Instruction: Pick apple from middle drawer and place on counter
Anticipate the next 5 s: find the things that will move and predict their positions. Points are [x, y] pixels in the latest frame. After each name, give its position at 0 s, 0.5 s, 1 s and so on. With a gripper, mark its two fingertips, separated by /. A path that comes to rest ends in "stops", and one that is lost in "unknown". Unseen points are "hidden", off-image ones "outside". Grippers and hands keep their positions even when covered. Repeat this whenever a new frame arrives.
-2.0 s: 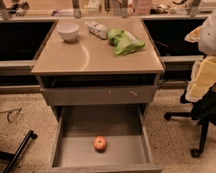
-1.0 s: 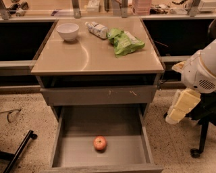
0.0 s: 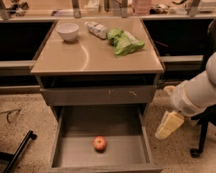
robot gripper: [164, 89]/[158, 137] [162, 100]/[153, 143] [152, 105]/[144, 148] [140, 112]/[134, 154] [133, 115]/[127, 157] [123, 121]/[117, 160] [114, 125]/[109, 162] [113, 128]/[107, 164] [111, 127]/[105, 164] [104, 128]/[100, 160] [98, 128]/[95, 156]

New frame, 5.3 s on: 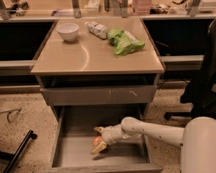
red apple: [100, 143] [100, 142] [100, 143] [97, 136] [93, 129] [94, 128] [92, 122] [85, 109] [79, 96] [73, 79] [70, 54]
robot gripper: [94, 129]/[92, 153] [92, 133]/[91, 149] [91, 136]/[91, 148] [88, 129]/[88, 141] [85, 123]/[84, 134] [85, 121]/[84, 133] [83, 116]/[82, 127] [75, 103]/[74, 116] [67, 90]/[66, 104] [59, 73]/[59, 88] [54, 48]/[56, 64]

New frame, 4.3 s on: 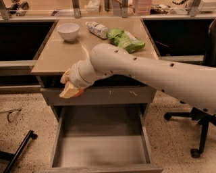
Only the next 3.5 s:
red apple: [74, 87] [71, 63] [69, 38] [75, 40] [79, 43] [81, 45] stops
robot gripper: [61, 81]/[60, 96] [56, 56]/[57, 72] [51, 31]/[54, 48] [62, 31]/[62, 44] [69, 33]/[66, 43] [71, 36]/[68, 44] stops

